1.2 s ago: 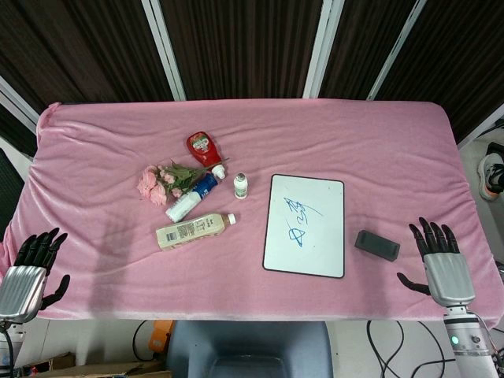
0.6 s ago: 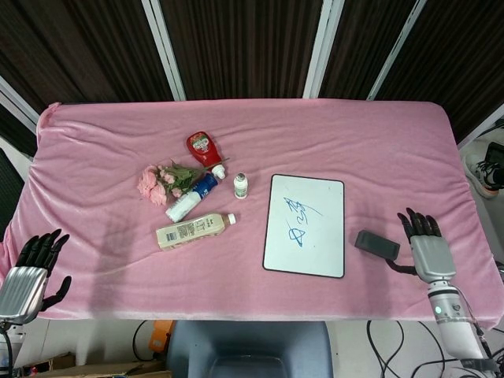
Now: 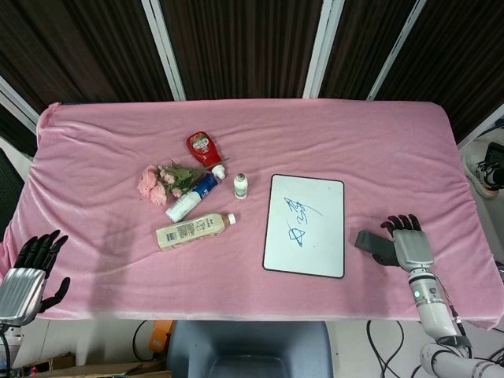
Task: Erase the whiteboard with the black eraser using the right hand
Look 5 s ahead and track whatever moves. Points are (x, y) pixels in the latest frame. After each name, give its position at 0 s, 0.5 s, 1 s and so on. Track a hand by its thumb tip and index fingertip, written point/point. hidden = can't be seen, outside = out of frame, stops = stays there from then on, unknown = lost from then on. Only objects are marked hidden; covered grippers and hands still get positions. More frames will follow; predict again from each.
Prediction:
black eraser: (377, 246) (377, 246) (374, 243) (358, 226) (333, 210) (312, 201) (308, 201) (301, 203) (289, 214) (286, 232) (296, 239)
right robot hand: (373, 255)/(381, 226) (373, 255)/(382, 234) (369, 251)/(379, 232) (353, 236)/(364, 217) (328, 220)/(339, 201) (307, 211)/(316, 192) (303, 209)/(313, 192) (295, 211)/(306, 195) (284, 223)/(294, 205) (282, 242)/(289, 222) (294, 249)/(300, 229)

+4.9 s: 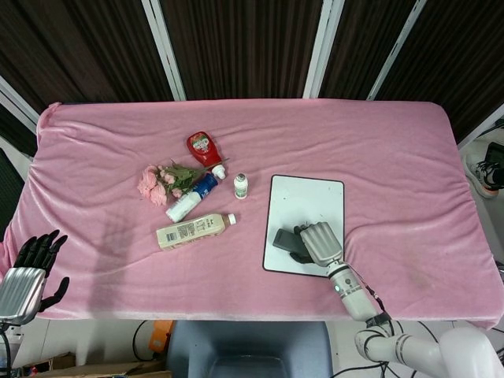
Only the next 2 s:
black eraser: (293, 243) (310, 221) (330, 206) (346, 194) (368, 223)
right robot hand: (291, 254)/(297, 233) (306, 231)/(313, 211) (325, 215)/(335, 196) (341, 203)/(353, 184) (363, 232)/(375, 213)

